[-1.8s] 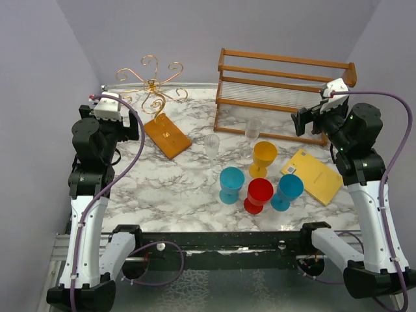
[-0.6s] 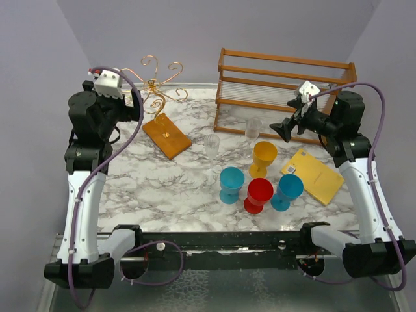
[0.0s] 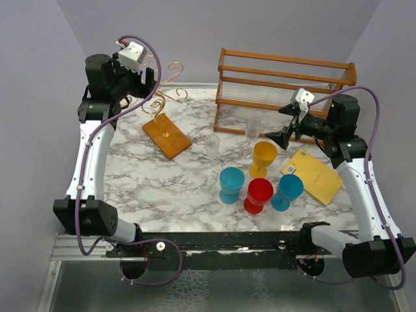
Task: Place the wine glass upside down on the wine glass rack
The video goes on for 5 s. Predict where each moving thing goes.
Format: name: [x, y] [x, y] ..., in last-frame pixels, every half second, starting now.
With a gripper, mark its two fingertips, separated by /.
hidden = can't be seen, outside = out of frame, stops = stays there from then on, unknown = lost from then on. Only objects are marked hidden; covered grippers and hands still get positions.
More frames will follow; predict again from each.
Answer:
smooth clear wine glass: [251, 135] [251, 135] [251, 135] [251, 135] [251, 135] [251, 135] [251, 135] [251, 135] [251, 135] [252, 123] [255, 103]
robot's left gripper: [138, 73]/[157, 82] [150, 76]/[160, 82] [156, 79]/[158, 81] [158, 84]/[161, 85] [162, 90]/[165, 90] [162, 91]/[168, 92] [153, 84]/[174, 91] [150, 82]/[172, 90] [150, 82]/[172, 91] [143, 80]/[168, 89] [139, 64]/[166, 70]
robot's right gripper: [266, 133]/[278, 110] [265, 136]/[277, 114] [264, 138]/[276, 116] [263, 136]/[276, 116] [264, 135]/[277, 116] [263, 121]/[279, 104] [256, 120]/[267, 109] [255, 121]/[259, 116] [254, 122]/[256, 120] [254, 111]/[255, 110] [266, 90]/[267, 89]

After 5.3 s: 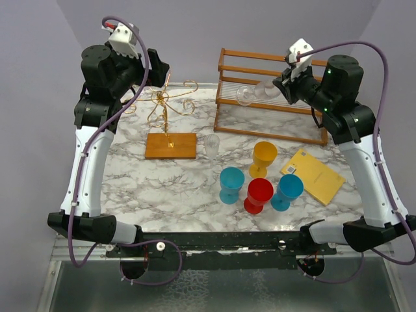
smooth clear wine glass: [259, 92] [252, 80] [244, 69] [239, 73] [238, 75] [227, 74] [208, 71] [160, 45] [117, 42] [135, 60] [156, 86]
robot's left gripper: [142, 59]/[168, 65] [161, 52]/[182, 58] [183, 61]/[198, 67] [196, 75]/[205, 77] [202, 75]/[205, 76] [204, 76]/[204, 76] [172, 66]/[173, 66] [111, 40]/[113, 40] [75, 35]/[77, 36] [102, 40]/[104, 41] [135, 56]/[136, 57]
robot's right gripper: [273, 80]/[275, 79] [282, 57]/[283, 56] [269, 58]/[270, 57] [265, 59]/[266, 57] [264, 60]/[265, 59] [262, 63]/[264, 60] [263, 70]/[282, 51] [264, 92]/[286, 71] [255, 125]/[271, 105] [254, 127]/[270, 107] [254, 129]/[269, 110]

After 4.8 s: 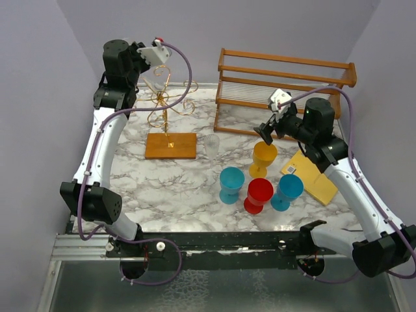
smooth clear wine glass: [153, 81] [161, 92] [167, 95] [168, 92] [168, 87] [168, 81] [168, 82] [168, 87] [166, 89] stops
robot's left gripper: [126, 50]/[127, 51] [141, 61]/[142, 62] [152, 72]/[152, 73] [155, 70]/[156, 71] [164, 68]/[164, 70] [163, 62]/[163, 64] [159, 64]/[159, 66] [159, 68]/[159, 69] [157, 69]/[158, 72] [156, 69]/[158, 75] [156, 68]/[160, 78]

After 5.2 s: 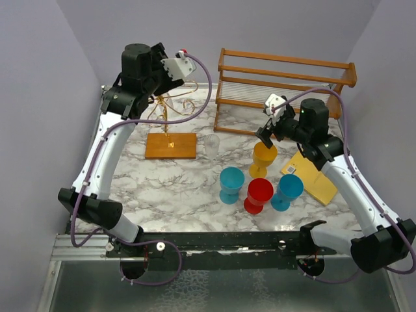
ribbed clear wine glass: [212, 150] [212, 150] [212, 150] [213, 150] [216, 150] [218, 151] [220, 153] [220, 148] [220, 140] [238, 110] [247, 66]
robot's left gripper: [152, 56]/[164, 76] [141, 57]/[167, 77] [128, 59]/[156, 75] [124, 59]/[154, 75] [124, 59]/[154, 75] [124, 61]/[154, 76] [124, 63]/[154, 78] [124, 64]/[154, 79] [125, 64]/[155, 77] [151, 64]/[178, 76] [187, 65]/[204, 73]
robot's right gripper: [255, 132]/[269, 112] [240, 126]/[250, 110] [213, 139]/[219, 125] [214, 137]/[219, 128] [220, 139]/[223, 134] [223, 138]/[225, 137] [224, 141]/[225, 139] [224, 141]/[225, 140] [226, 126]/[227, 125] [255, 96]/[256, 95] [268, 58]/[269, 57]

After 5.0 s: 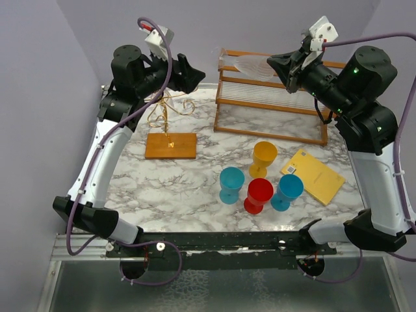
ribbed clear wine glass: [247, 66] [240, 68] [239, 71] [238, 75] [236, 76] [224, 75] [180, 59] [130, 49] [106, 67] [104, 100] [121, 117]
robot's left gripper: [187, 65]/[204, 73] [200, 67]/[210, 72] [198, 67]/[208, 72] [200, 70]/[204, 72] [202, 71]/[202, 71] [189, 66]/[190, 66] [135, 50]/[136, 50] [74, 39]/[75, 39] [46, 58]/[47, 58] [67, 80]/[67, 80] [102, 84]/[102, 84]
robot's right gripper: [268, 58]/[270, 57] [260, 60]/[262, 59] [259, 63]/[260, 62] [259, 66]/[260, 65] [258, 68]/[259, 67] [254, 74]/[259, 67] [254, 80]/[271, 62] [238, 121]/[253, 99] [232, 135]/[244, 114] [238, 131]/[252, 113] [241, 131]/[254, 113]

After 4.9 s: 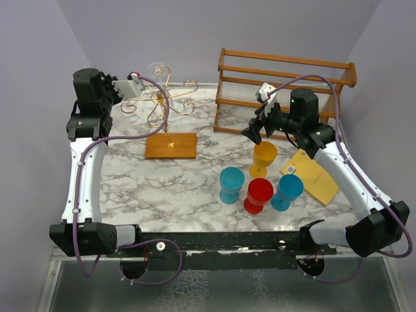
ribbed clear wine glass: [118, 117] [135, 117] [148, 112] [148, 104] [144, 101] [143, 101] [143, 105] stops
robot's left gripper: [96, 84]/[97, 85] [124, 85]/[124, 85] [138, 80]/[138, 81] [137, 72]/[138, 72] [131, 68]/[132, 69] [129, 71]/[129, 71] [129, 75]/[129, 76] [131, 81]/[131, 82] [133, 82]/[134, 84] [134, 81]/[136, 85] [135, 82]/[138, 90]

